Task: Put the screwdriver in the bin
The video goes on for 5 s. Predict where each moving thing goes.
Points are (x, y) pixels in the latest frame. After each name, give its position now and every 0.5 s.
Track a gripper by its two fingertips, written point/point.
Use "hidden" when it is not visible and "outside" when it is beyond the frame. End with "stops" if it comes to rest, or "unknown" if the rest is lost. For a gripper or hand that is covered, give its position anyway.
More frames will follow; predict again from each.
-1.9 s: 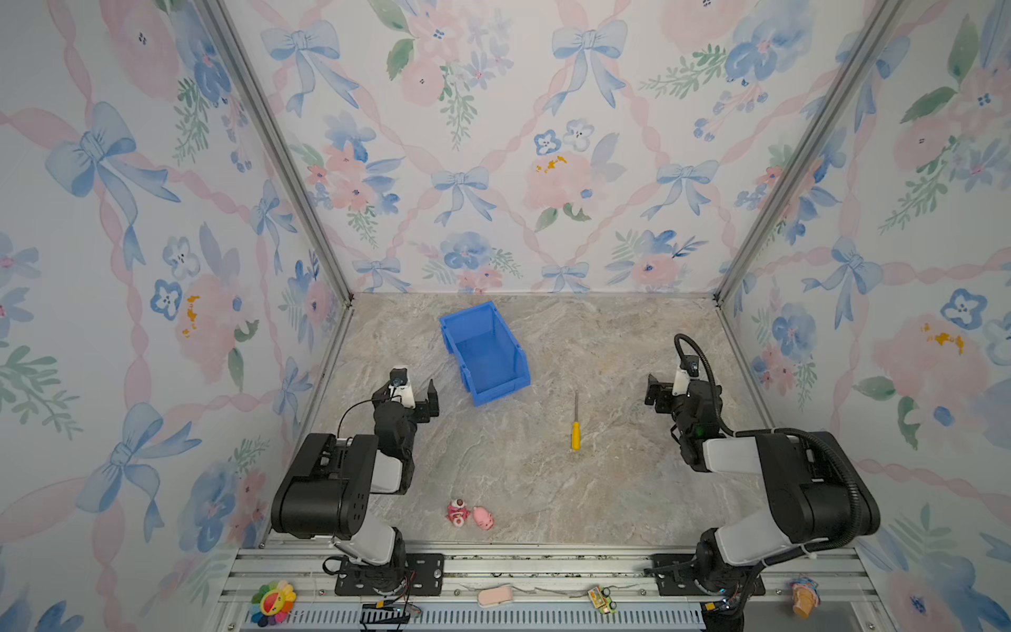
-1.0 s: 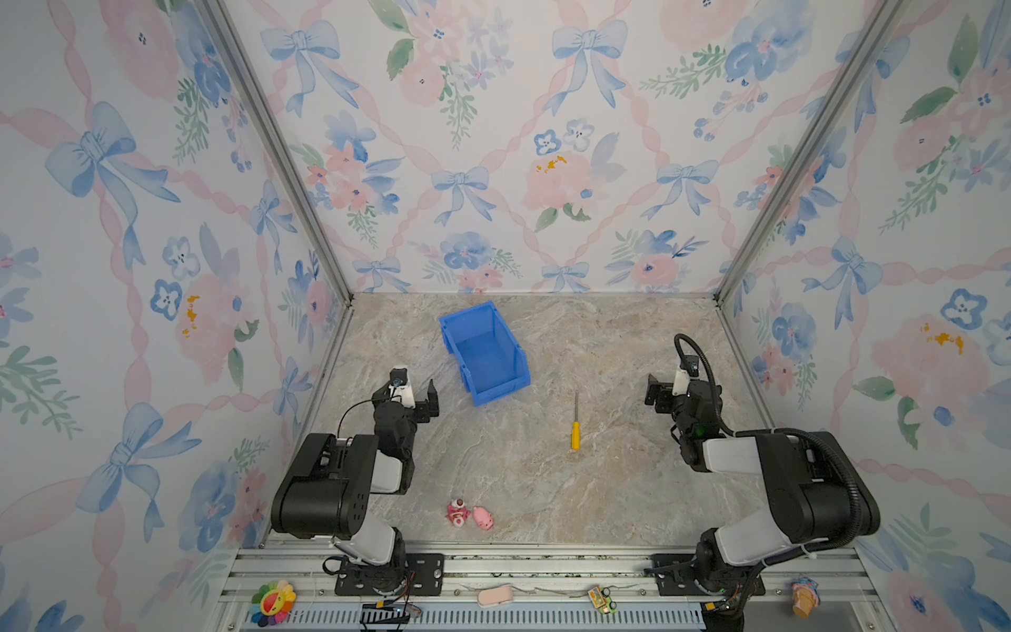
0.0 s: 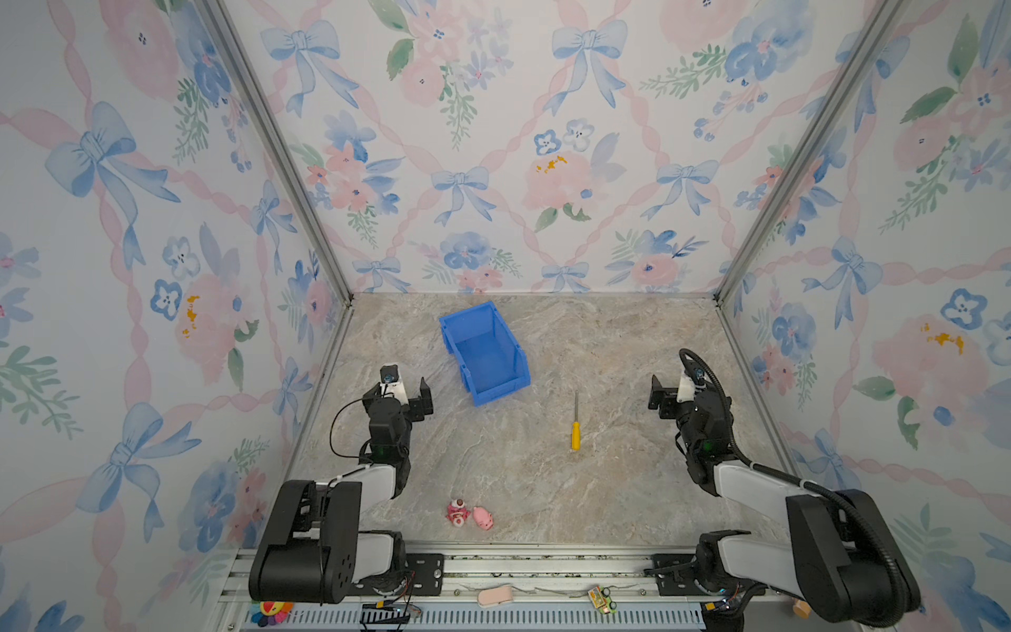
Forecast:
yellow-handled screwdriver: (575, 423) (575, 423) (575, 423) (575, 423) hidden (575, 423) hidden hidden hidden hidden (517, 364)
robot's left gripper: (382, 382)/(422, 378) (383, 378)/(422, 371) (412, 383)/(448, 377) (436, 402)/(469, 397) (438, 403)/(471, 399) (430, 399)/(465, 395) stops
robot's right gripper: (653, 378)/(694, 378) (647, 382)/(690, 381) (634, 408)/(678, 416) (592, 436)/(634, 435) (563, 441)/(602, 437) (555, 434)/(590, 431) (562, 437)/(583, 435) (572, 439)/(579, 438) (581, 436)/(588, 435) (564, 409)/(571, 407) (520, 390)/(526, 387)

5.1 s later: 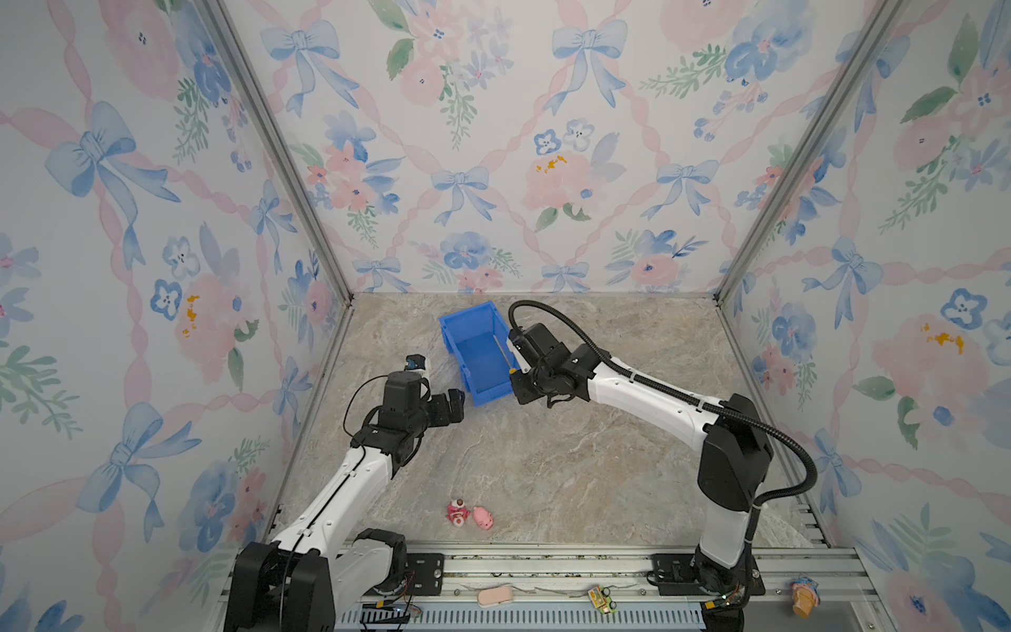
yellow-handled screwdriver: (512, 362) (483, 357) (483, 357) (485, 365) stops
robot's left gripper: (427, 398)/(462, 393) (426, 403)/(461, 397) (425, 404)/(460, 399) (424, 407)/(459, 401) (423, 405)/(459, 399) (404, 397)/(442, 389) (390, 402)/(429, 392) (385, 416)/(426, 412) (385, 415)/(425, 411) (390, 404)/(430, 402) (395, 390)/(434, 391)
robot's right gripper: (515, 387)/(521, 384) (489, 376)/(495, 374) (484, 368)/(489, 367) (479, 371)/(495, 369) (473, 362)/(502, 354) (522, 367)/(559, 354) (619, 379)/(662, 380) (664, 415)/(708, 419) (661, 423)/(704, 424) (660, 411)/(700, 413) (651, 385)/(688, 386)

